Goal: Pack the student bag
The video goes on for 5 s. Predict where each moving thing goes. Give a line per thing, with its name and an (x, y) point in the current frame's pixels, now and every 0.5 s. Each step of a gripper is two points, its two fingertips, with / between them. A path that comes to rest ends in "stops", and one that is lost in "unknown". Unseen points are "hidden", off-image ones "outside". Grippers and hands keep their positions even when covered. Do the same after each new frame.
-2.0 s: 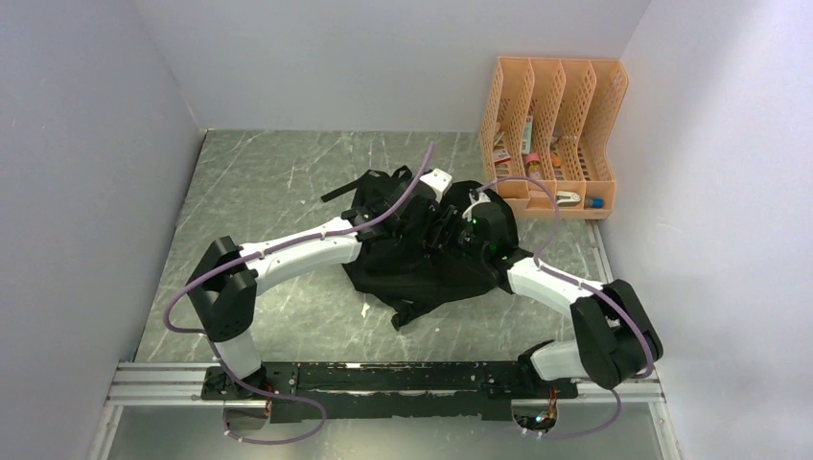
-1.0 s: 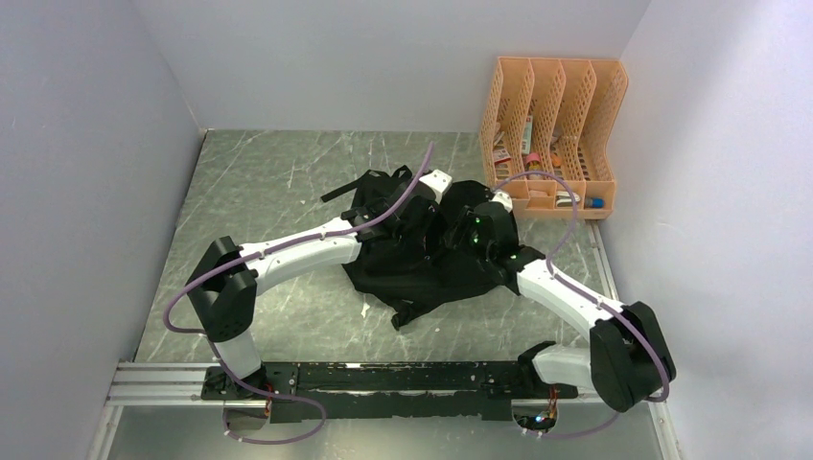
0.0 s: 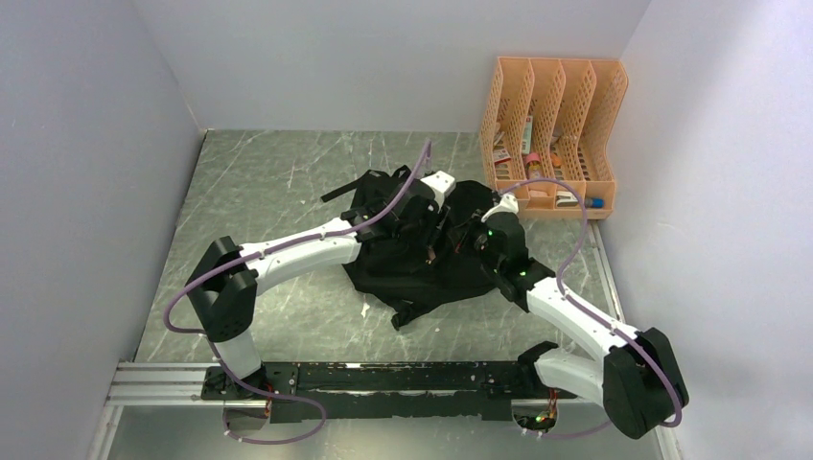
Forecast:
robot's left gripper: (426, 225)/(440, 234) (415, 215)/(435, 225) (417, 226)/(421, 229) (422, 233)/(423, 234) (426, 239)/(426, 239) (431, 232)/(431, 232) (404, 214)/(410, 217) (384, 228)/(390, 230) (379, 235)/(385, 237) stops
robot's right gripper: (451, 231)/(451, 231) (449, 231)/(449, 231) (448, 231)/(449, 231) (448, 232)/(448, 232) (448, 232)/(448, 232) (447, 231)/(448, 231) (447, 225)/(455, 226) (414, 273)/(425, 275) (416, 276)/(426, 281) (418, 272)/(426, 278) (418, 270)/(419, 271)

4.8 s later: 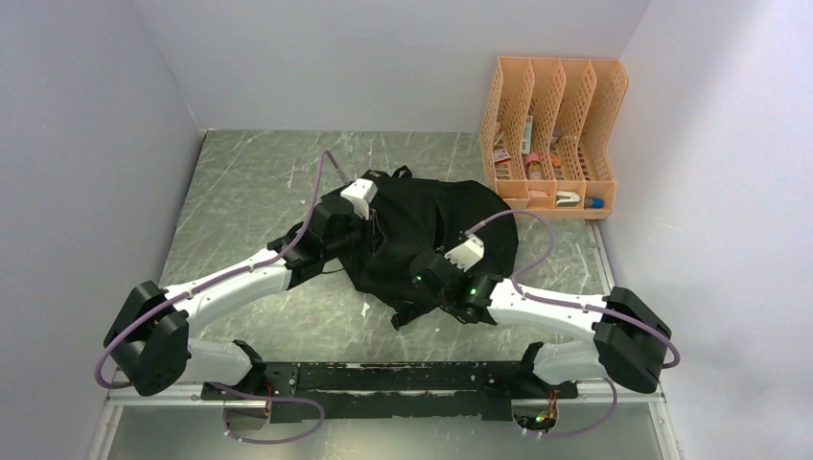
robot's left gripper: (379, 236)/(384, 238) (380, 237)/(385, 238) (395, 254)/(398, 256) (414, 273)/(417, 277) (407, 278)/(410, 281) (402, 282)/(406, 284) (393, 258)/(404, 267) (393, 245)/(408, 275) (410, 237)/(418, 267) (418, 242)/(420, 252) (419, 264)/(419, 264)
robot's right gripper: (417, 270)/(421, 274) (422, 263)/(422, 263) (433, 244)/(433, 244) (431, 242)/(431, 242) (433, 240)/(433, 241) (436, 229)/(437, 229) (436, 227)/(436, 227) (435, 229)/(435, 229) (436, 229)/(436, 229) (435, 229)/(435, 229) (434, 237)/(434, 237)

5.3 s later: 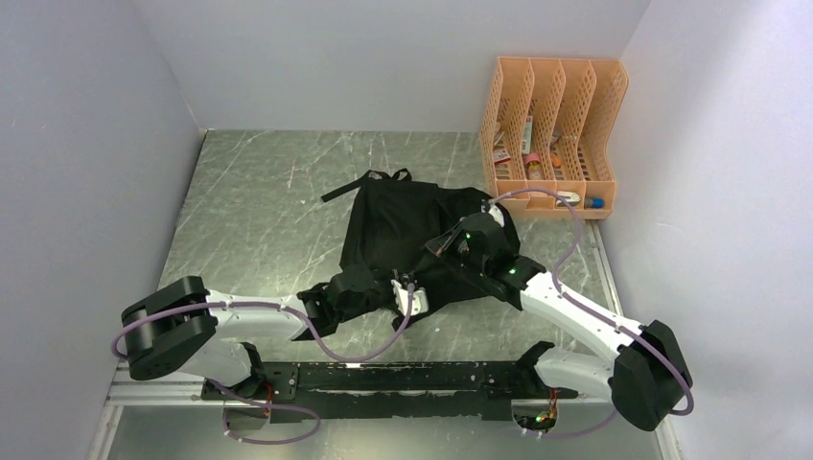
robot's left gripper: (414, 275)/(415, 275) (414, 298)/(414, 299) (406, 275)/(412, 286) (384, 261)/(400, 272) (389, 245)/(413, 254) (398, 252)/(422, 262) (396, 268)/(420, 277) stops
robot's right gripper: (430, 243)/(430, 243) (443, 222)/(443, 222) (432, 228)/(436, 230) (446, 215)/(455, 216) (455, 222)/(463, 224) (444, 245)/(455, 248) (451, 264)/(460, 268) (446, 235)/(451, 237) (439, 250)/(440, 251) (435, 259)/(439, 260) (430, 264)/(439, 266)

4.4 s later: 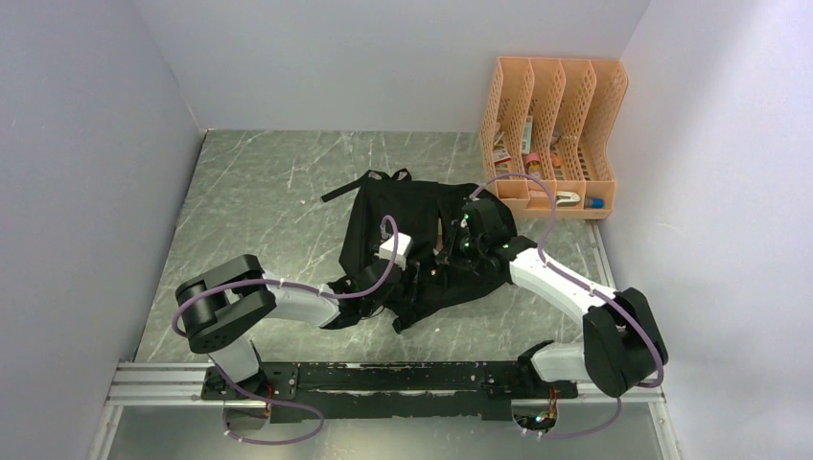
robot's left gripper: (397, 268)/(420, 277) (397, 268)/(420, 278) (397, 268)/(420, 278) (397, 268)/(420, 278) (398, 268)/(420, 278) (398, 267)/(421, 277) (399, 267)/(422, 277) (382, 255)/(411, 275) (398, 236)/(422, 266) (415, 233)/(432, 265) (425, 240)/(435, 262)
robot's right gripper: (437, 258)/(439, 259) (431, 264)/(439, 266) (428, 266)/(434, 268) (432, 260)/(433, 260) (436, 258)/(437, 258) (437, 255)/(438, 255) (438, 243)/(439, 243) (432, 229)/(433, 229) stops

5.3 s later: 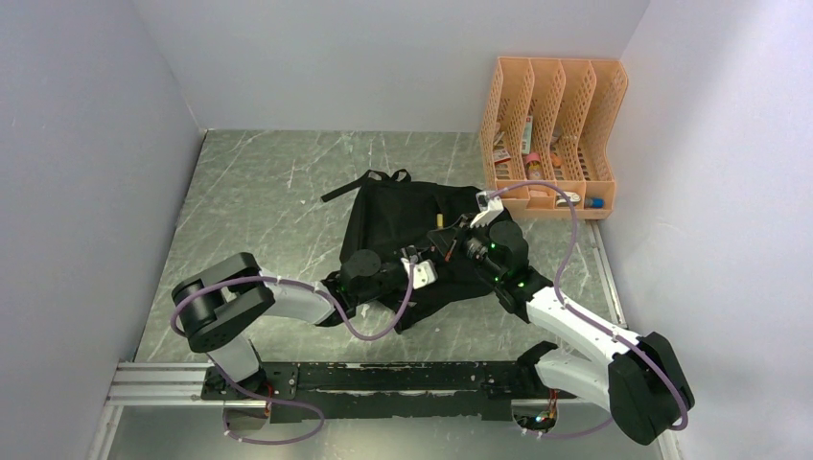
yellow and pink highlighter: (440, 230) (437, 232) (435, 234) (433, 242) (433, 247) stops
robot's left gripper: (430, 250)/(435, 263) (430, 259)/(430, 259) (425, 264)/(425, 265) (418, 271)/(418, 271) (419, 290)/(419, 290) (419, 292)/(420, 293) (420, 294)/(421, 300) (421, 298)/(421, 301) (421, 299)/(421, 301) (422, 299)/(422, 299) (421, 293)/(421, 294)
robot's right gripper: (430, 232)/(430, 232) (430, 234)/(430, 234) (426, 235)/(427, 235) (423, 233)/(424, 233) (439, 205)/(439, 205) (426, 234)/(432, 235) (423, 266)/(434, 269) (421, 275)/(428, 278) (426, 269)/(426, 269) (427, 265)/(427, 265) (422, 257)/(422, 257)

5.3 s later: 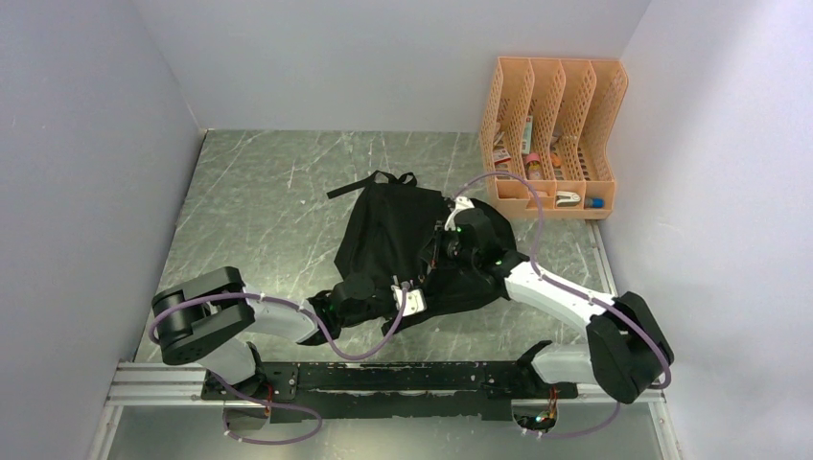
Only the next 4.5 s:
robot's left gripper: (421, 291)/(421, 291) (423, 289)/(423, 289) (423, 288)/(423, 288) (414, 272)/(425, 303) (423, 257)/(431, 274) (434, 263)/(434, 264) (433, 266)/(433, 267) (430, 271)/(430, 271) (430, 264)/(431, 264) (428, 254)/(428, 255)
robot's right gripper: (421, 251)/(421, 251) (416, 257)/(416, 257) (422, 271)/(422, 271) (424, 262)/(424, 262) (423, 259)/(424, 259) (427, 253)/(429, 254) (461, 249)/(463, 249) (424, 248)/(427, 249) (438, 248)/(448, 249) (435, 272)/(446, 271)

